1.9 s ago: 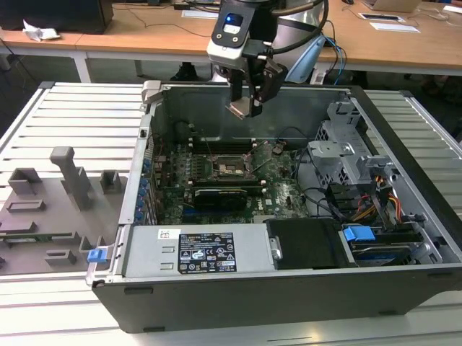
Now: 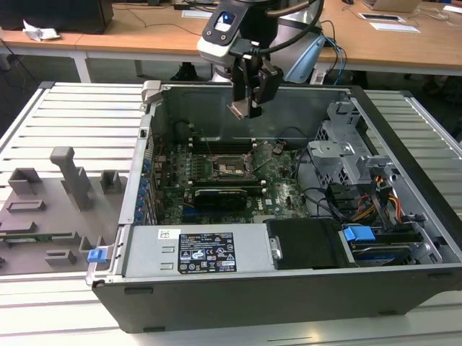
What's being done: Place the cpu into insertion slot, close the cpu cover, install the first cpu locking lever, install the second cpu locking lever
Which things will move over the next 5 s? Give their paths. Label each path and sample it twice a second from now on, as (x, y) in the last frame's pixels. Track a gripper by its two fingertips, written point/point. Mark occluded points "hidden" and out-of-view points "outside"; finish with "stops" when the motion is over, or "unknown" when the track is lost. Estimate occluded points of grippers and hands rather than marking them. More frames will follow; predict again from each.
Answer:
gripper: (253, 118)/(240, 104) (253, 118)/(241, 104) (252, 119)/(243, 104) (251, 120)/(244, 105) (251, 122)/(244, 107) (251, 123)/(244, 108) stops

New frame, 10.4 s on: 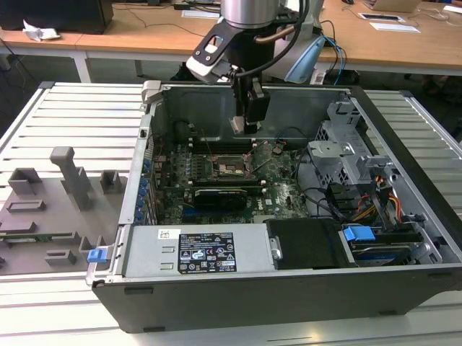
silver cpu chip: (245, 125) (245, 126) (245, 127) (244, 129) (244, 131) (243, 133) (241, 137) (239, 141) (237, 142) (236, 146) (235, 150)
gripper: (249, 134)/(243, 119) (249, 135)/(242, 120) (249, 136)/(242, 121) (249, 137)/(242, 122) (248, 139)/(242, 124) (246, 144)/(241, 129) (245, 148)/(240, 133) (241, 151)/(237, 135) (239, 153)/(235, 138) (238, 156)/(234, 141) (237, 160)/(233, 145)

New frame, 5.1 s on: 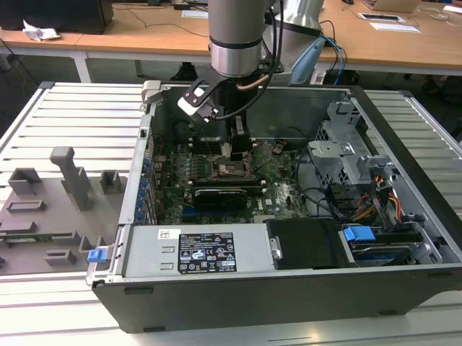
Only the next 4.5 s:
silver cpu chip: (235, 151) (234, 153) (234, 156) (233, 159) (233, 161) (232, 164) stops
gripper: (236, 160)/(233, 145) (235, 163)/(232, 148) (235, 164)/(232, 149) (234, 168)/(231, 153) (233, 170)/(231, 156) (233, 173)/(231, 158) stops

